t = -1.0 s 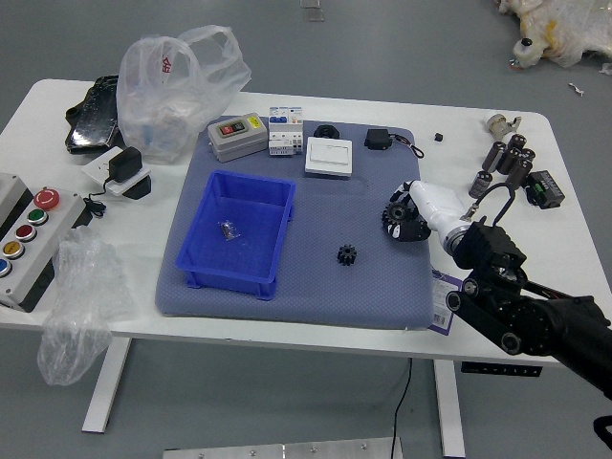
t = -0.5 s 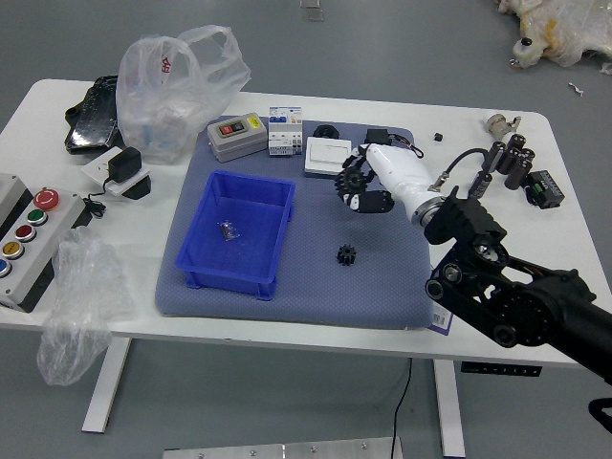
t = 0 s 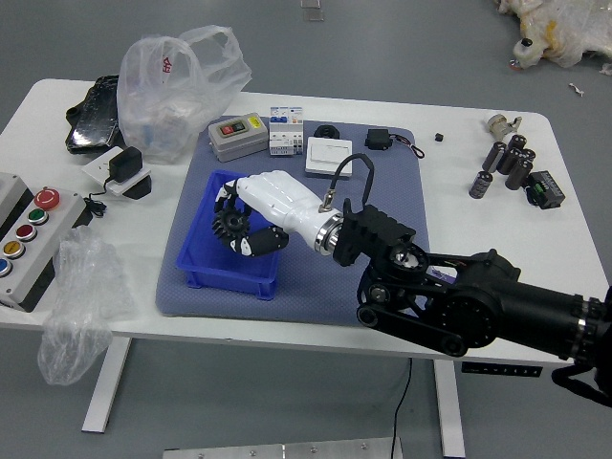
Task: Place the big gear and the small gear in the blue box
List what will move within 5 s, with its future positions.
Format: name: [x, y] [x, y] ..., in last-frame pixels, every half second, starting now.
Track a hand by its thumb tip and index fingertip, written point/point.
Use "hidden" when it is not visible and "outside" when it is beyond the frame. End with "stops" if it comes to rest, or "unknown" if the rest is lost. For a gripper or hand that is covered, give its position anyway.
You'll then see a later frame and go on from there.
big black gear: [230, 225] [246, 245] [223, 256] [219, 258] stops
small black gear: hidden hidden hidden [347, 254] [347, 254] [347, 254] [346, 252] [321, 224] [241, 223] [226, 238] [230, 240]
white five-fingered robot hand: [232, 245]/[216, 208] [247, 264]/[229, 232] [241, 245]/[222, 190] [305, 232]/[298, 180] [336, 252]/[339, 197] [332, 273]/[336, 220] [342, 265]/[339, 237] [321, 239]/[313, 213] [245, 241]/[230, 212] [227, 250]/[197, 206] [234, 217]/[210, 161]

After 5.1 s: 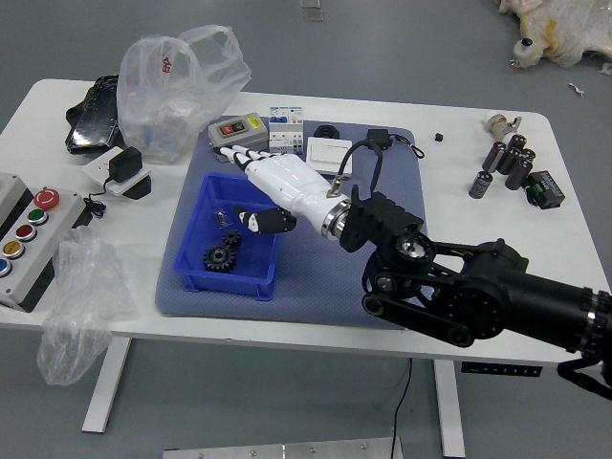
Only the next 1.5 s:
white five-fingered robot hand: [235, 208]/[214, 150] [354, 127]/[359, 79] [482, 79]/[477, 65] [564, 63]/[537, 61]

